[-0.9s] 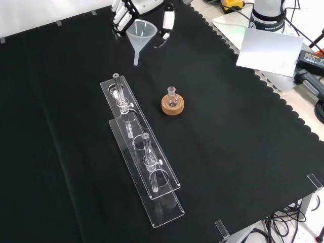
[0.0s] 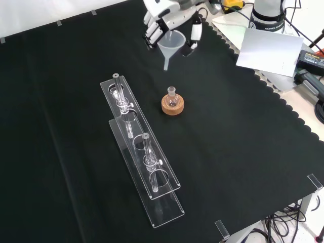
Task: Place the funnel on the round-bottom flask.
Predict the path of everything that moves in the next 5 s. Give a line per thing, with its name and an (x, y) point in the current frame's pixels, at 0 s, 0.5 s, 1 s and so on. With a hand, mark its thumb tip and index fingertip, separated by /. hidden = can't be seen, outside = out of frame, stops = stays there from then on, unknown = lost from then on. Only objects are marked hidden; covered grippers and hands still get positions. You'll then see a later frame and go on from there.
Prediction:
translucent plastic funnel: (171, 46) (177, 57) (177, 66) (175, 69) (173, 72) (172, 75) (172, 78) stops
white five-fingered robot hand: (185, 54)/(154, 46) (190, 65)/(161, 60) (190, 74)/(161, 70) (188, 75)/(159, 73) (186, 79)/(158, 76) (185, 82)/(157, 79) (184, 84)/(157, 82) (185, 85)/(157, 83) (186, 85)/(158, 83) (186, 86)/(158, 83) (188, 86)/(157, 83)

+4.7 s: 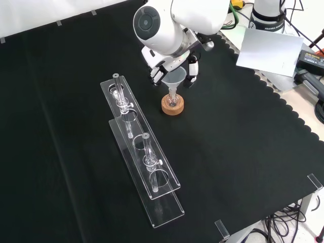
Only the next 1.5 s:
white five-fingered robot hand: (187, 86)/(158, 84) (189, 87)/(156, 82) (192, 87)/(153, 80) (194, 88)/(150, 78)

